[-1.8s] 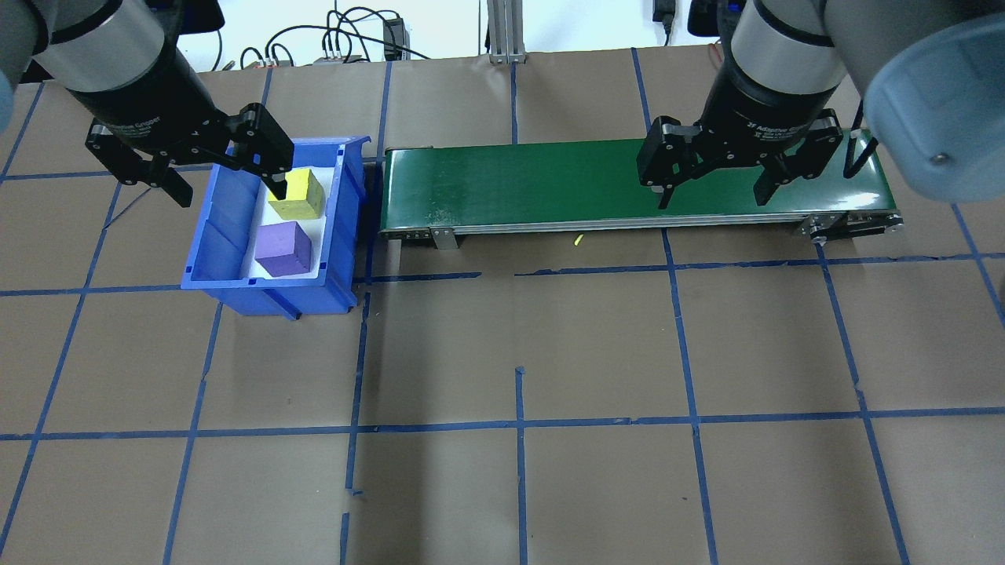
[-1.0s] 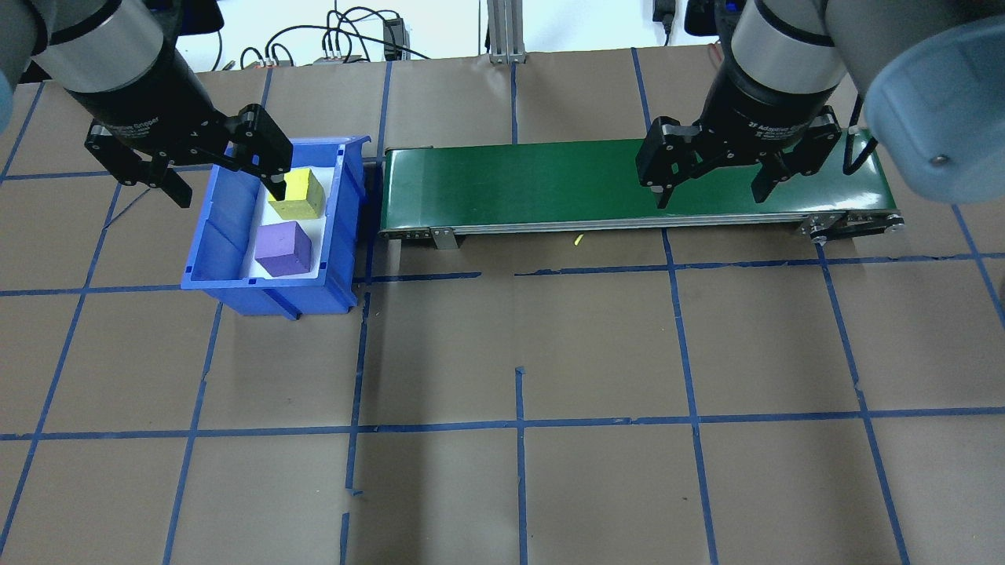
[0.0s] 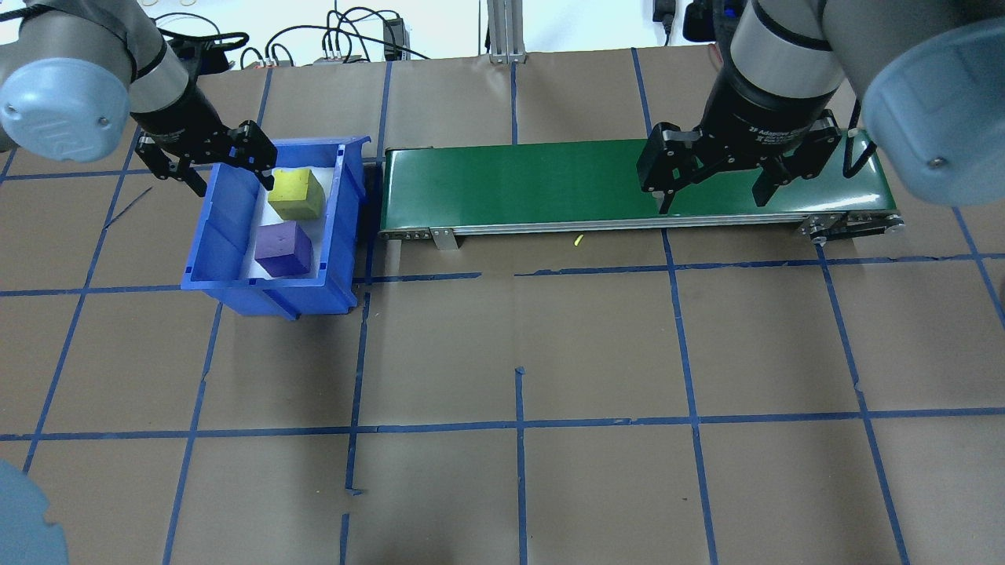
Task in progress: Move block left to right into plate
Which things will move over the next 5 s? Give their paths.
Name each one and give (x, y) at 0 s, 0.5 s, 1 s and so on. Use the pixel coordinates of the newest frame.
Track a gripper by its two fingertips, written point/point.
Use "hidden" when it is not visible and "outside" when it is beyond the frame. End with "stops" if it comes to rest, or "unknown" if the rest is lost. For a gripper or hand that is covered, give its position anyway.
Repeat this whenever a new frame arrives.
purple block: (283, 248) (283, 248) (283, 248) (282, 243) (287, 208) (325, 163) (397, 159) (419, 174) (441, 174) (461, 174) (482, 173)
robot's left gripper: (205, 192)/(269, 186) (234, 218)/(291, 213) (264, 244)/(301, 239) (282, 247)/(295, 246) (276, 211)/(290, 209) (318, 157)/(334, 155) (391, 154)/(414, 152) (395, 169)/(450, 164) (390, 160)/(448, 155) (320, 142)/(380, 137) (251, 155)/(307, 154)

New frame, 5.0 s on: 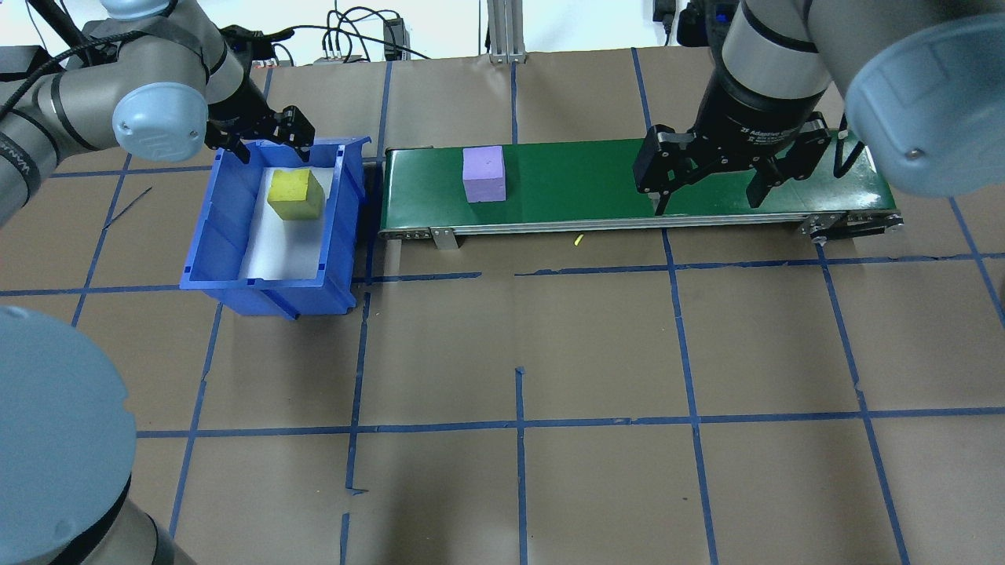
purple block: (484, 173) (505, 173) (526, 171) (546, 171) (566, 170) (587, 168) (607, 168) (628, 167) (649, 166) (670, 165) (691, 165)
yellow block: (295, 195) (295, 195) (294, 195) (275, 181) (273, 167) (355, 164) (415, 177) (420, 176) (423, 177) (430, 176) (445, 174)
robot's left gripper: (251, 158)/(307, 156) (260, 185)/(312, 183) (289, 194)/(303, 193) (275, 180)/(289, 179) (260, 165)/(277, 164) (346, 157)/(364, 156) (410, 173)/(428, 173) (413, 172)/(432, 172) (410, 172)/(440, 170) (397, 169)/(452, 166) (344, 144)/(406, 139)
robot's right gripper: (659, 208)/(748, 201) (642, 217)/(723, 212) (626, 228)/(699, 223) (616, 219)/(683, 215) (660, 157)/(726, 158) (750, 136)/(812, 138) (740, 152)/(787, 160) (720, 152)/(760, 165) stops

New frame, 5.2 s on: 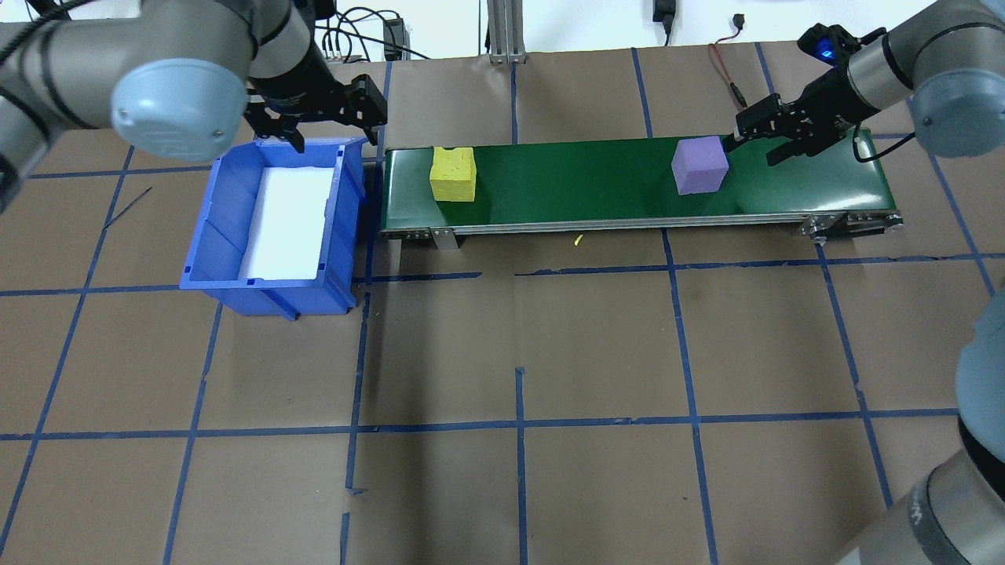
purple block: (699, 165) (721, 163) (742, 163) (759, 163) (783, 163) (870, 162) (984, 213) hidden hidden hidden hidden
yellow block: (452, 174) (473, 173) (494, 173) (513, 172) (534, 171) (554, 170) (575, 169) (595, 168) (614, 167) (633, 167) (655, 166)
robot's left gripper: (307, 148)/(374, 140) (233, 182)/(317, 174) (187, 189)/(276, 188) (168, 191)/(260, 189) stops
robot's right gripper: (725, 147)/(766, 160) (740, 137)/(784, 152) (735, 144)/(778, 163) (733, 150)/(776, 168) (756, 172)/(774, 177) (837, 171)/(850, 172) (991, 219)/outside outside outside outside outside

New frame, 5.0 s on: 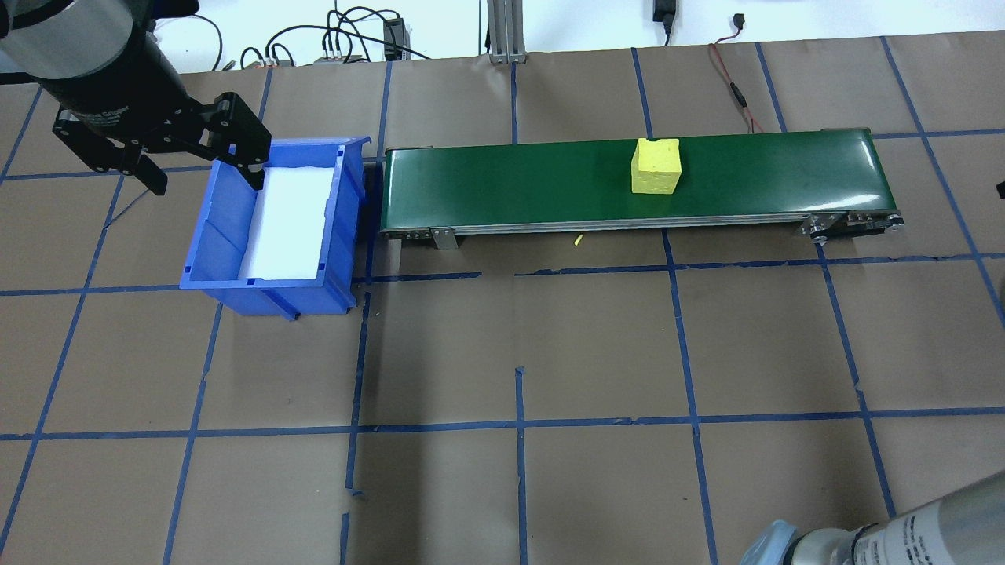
yellow block: (656, 166) (676, 165) (697, 164) (717, 163) (736, 163) (754, 164) (793, 165) (879, 168) hidden hidden hidden
robot's right gripper: outside (856, 146)/(914, 148) (742, 138)/(795, 149) (716, 136)/(764, 151) (713, 138)/(759, 153) (718, 158)/(764, 170) (769, 177)/(790, 179) (912, 190)/(936, 191) outside outside outside

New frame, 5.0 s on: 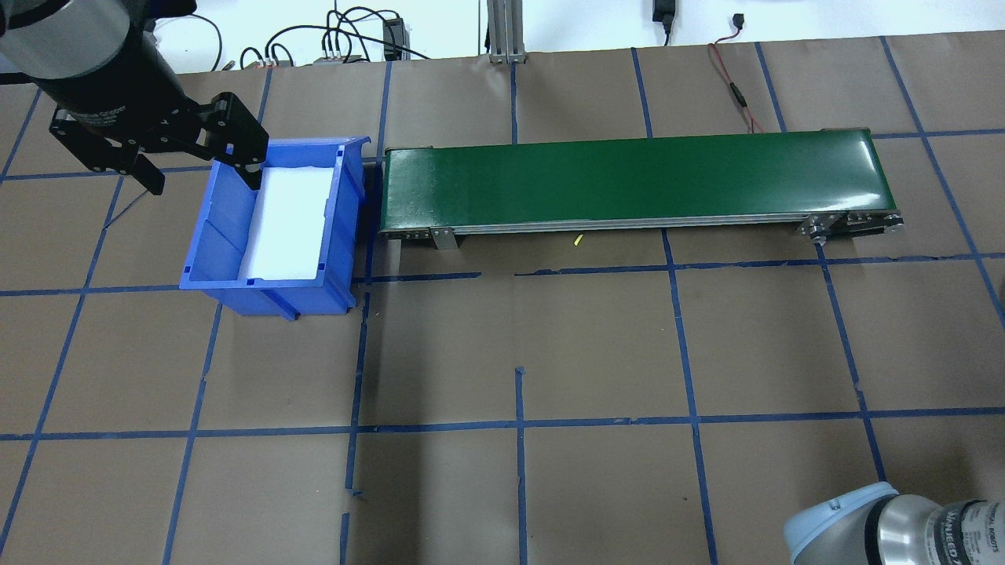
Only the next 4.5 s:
robot's left gripper: (164, 187)/(255, 183) (164, 186)/(255, 182) (164, 187)/(255, 183) (164, 187)/(255, 183) (166, 190)/(257, 184) (164, 190)/(256, 182) (166, 191)/(258, 183) (166, 192)/(258, 185) (168, 194)/(259, 186) (179, 202)/(269, 194)
robot's right gripper: outside outside outside outside outside (932, 124)/outside (795, 153)/(883, 131) (714, 184)/(811, 178) (710, 198)/(806, 192) (686, 187)/(780, 185)

